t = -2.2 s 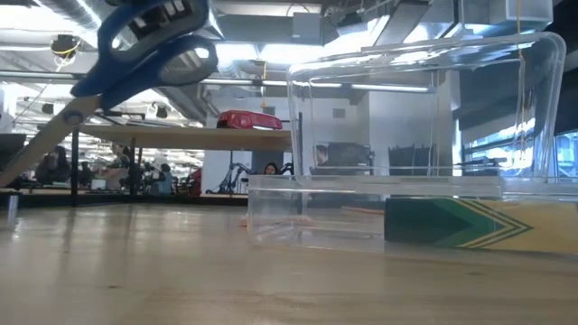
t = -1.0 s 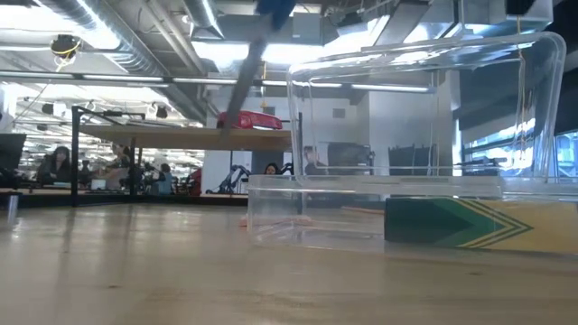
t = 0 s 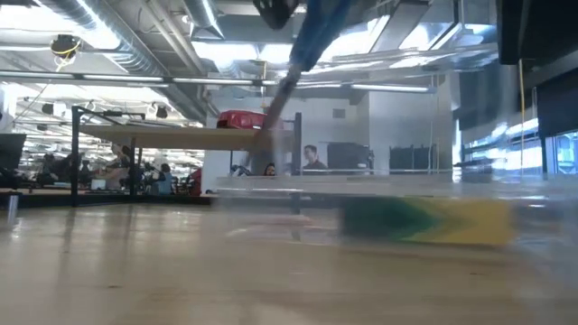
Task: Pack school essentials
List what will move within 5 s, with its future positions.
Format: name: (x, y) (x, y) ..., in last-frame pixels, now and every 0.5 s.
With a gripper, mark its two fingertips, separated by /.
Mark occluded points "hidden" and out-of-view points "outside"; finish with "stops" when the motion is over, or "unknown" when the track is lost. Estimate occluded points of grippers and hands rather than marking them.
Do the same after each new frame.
blue-handled scissors: (307, 45) (303, 67) (301, 89) (300, 114) (301, 126) (301, 131) (301, 131) (322, 171) (332, 194) stops
clear plastic pencil case: (393, 158) (353, 160) (331, 161) (335, 162) stops
green and yellow crayon box: (426, 221) (380, 219) (350, 218) (343, 217) stops
robot's left gripper: outside outside (347, 24)/(347, 22) (339, 66)/(338, 64) (346, 87)/(346, 84) (347, 89)/(347, 87) (349, 89)/(349, 87) (348, 92)/(349, 82) (289, 47)/(287, 32) (200, 86)/(198, 76) (176, 41)/(175, 28)
robot's right gripper: (535, 59)/(514, 64) (536, 58)/(514, 64) outside outside outside outside outside outside outside outside outside/(357, 13)

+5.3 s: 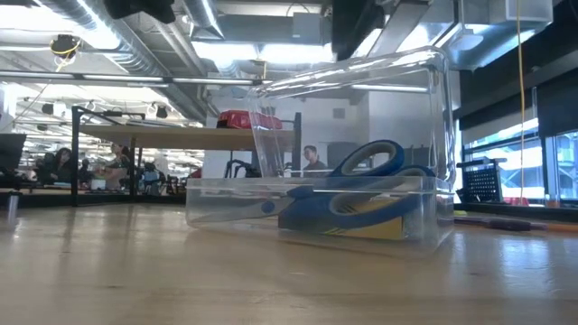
blue-handled scissors: (332, 196) (332, 196) (339, 196) (348, 197) (372, 197) (378, 197) (383, 197) stops
clear plastic pencil case: (336, 162) (336, 162) (337, 162) (339, 161) (363, 155) (369, 154) (374, 153) stops
green and yellow crayon box: (341, 217) (341, 217) (347, 218) (354, 220) (378, 227) (383, 228) stops
robot's left gripper: (172, 20)/(171, 6) (172, 18)/(171, 5) (172, 19)/(171, 5) (172, 19)/(172, 5) (175, 20)/(174, 6) (175, 20)/(174, 6) (196, 45)/(197, 35) (235, 88)/(240, 82) (265, 109)/(269, 104) (265, 115)/(269, 110) (266, 134)/(272, 130)
robot's right gripper: (336, 55)/(341, 64) (322, 122)/(327, 125) (318, 114)/(317, 120) (324, 101)/(318, 110) (349, 73)/(335, 89) (388, 28)/(389, 42) (432, 69)/(434, 79) (429, 77)/(426, 88) (414, 39)/(404, 56) (409, 36)/(400, 53) (409, 37)/(400, 53)

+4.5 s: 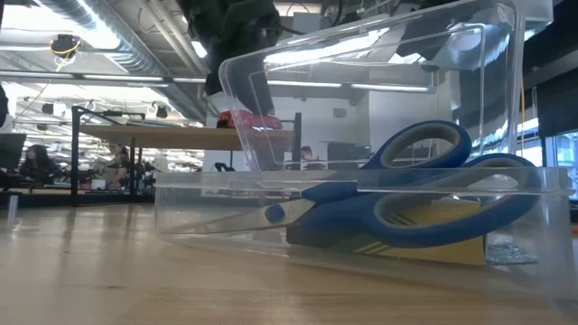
robot's left gripper: (265, 115)/(269, 110) (266, 134)/(272, 130) (260, 139)/(276, 131) (258, 157)/(294, 141) (265, 188)/(308, 175) (268, 202)/(315, 191) (265, 204)/(313, 194) (268, 212)/(317, 202) (270, 215)/(318, 207) (278, 212)/(324, 205) (285, 211)/(329, 211)

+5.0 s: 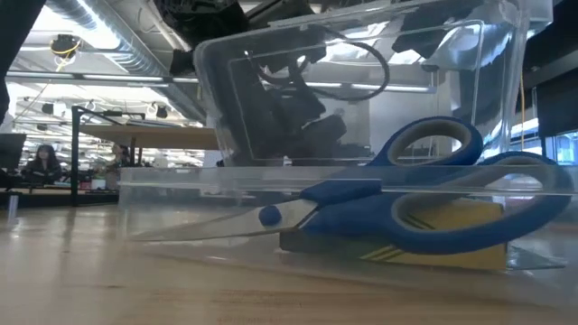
robot's left gripper: (285, 211)/(329, 211) (283, 185)/(329, 180) (279, 179)/(326, 170) (276, 201)/(324, 199) (279, 212)/(327, 211) (281, 216)/(330, 216) (289, 216)/(338, 213) (289, 218)/(338, 218) (289, 219)/(337, 220) (292, 222)/(338, 223) (293, 223)/(335, 224)

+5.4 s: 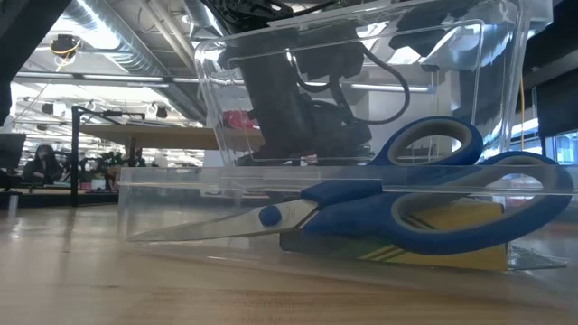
pink stapler: hidden hidden hidden hidden hidden hidden hidden hidden (253, 104) (236, 58) (197, 11)
robot's left gripper: (292, 224)/(333, 225) (293, 224)/(330, 225) (293, 224)/(330, 224) (294, 222)/(331, 221) (294, 216)/(329, 215) (289, 206)/(322, 202) (275, 177)/(305, 172) (254, 144)/(282, 134) (238, 108)/(265, 93) (223, 71)/(247, 45) (184, 26)/outside
robot's right gripper: (401, 28)/(392, 45) (401, 28)/(392, 45) (401, 28)/(392, 45) (401, 28)/(392, 45) (401, 28)/(392, 45) (401, 28)/(392, 45) (400, 28)/(392, 45) (400, 27)/(392, 45) (399, 26)/(391, 44) outside/(388, 20) outside

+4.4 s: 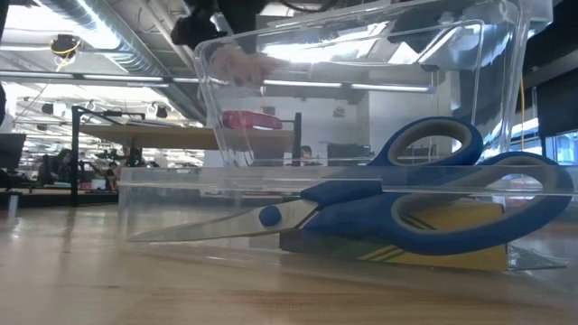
blue-handled scissors: (393, 199) (393, 199) (393, 199) (393, 199) (393, 199) (392, 199) (390, 198) (382, 197) (377, 196) (373, 196) (363, 198)
green and yellow crayon box: (394, 233) (394, 233) (394, 233) (394, 233) (394, 233) (394, 233) (393, 233) (387, 231) (383, 230) (379, 229) (370, 225)
pink stapler: (244, 68) (205, 20) hidden hidden (194, 9) (205, 58) (221, 109) (243, 114) (249, 118) (256, 118) (253, 125)
robot's left gripper: (226, 79)/(250, 55) (195, 35)/outside outside outside (180, 19)/outside (217, 80)/(136, 56) (235, 116)/(170, 119) (248, 122)/(198, 127) (254, 125)/(210, 131) (258, 124)/(217, 130) (262, 125)/(222, 131)
robot's right gripper: (403, 18)/(392, 36) outside outside outside outside outside outside outside outside outside outside/(451, 15)

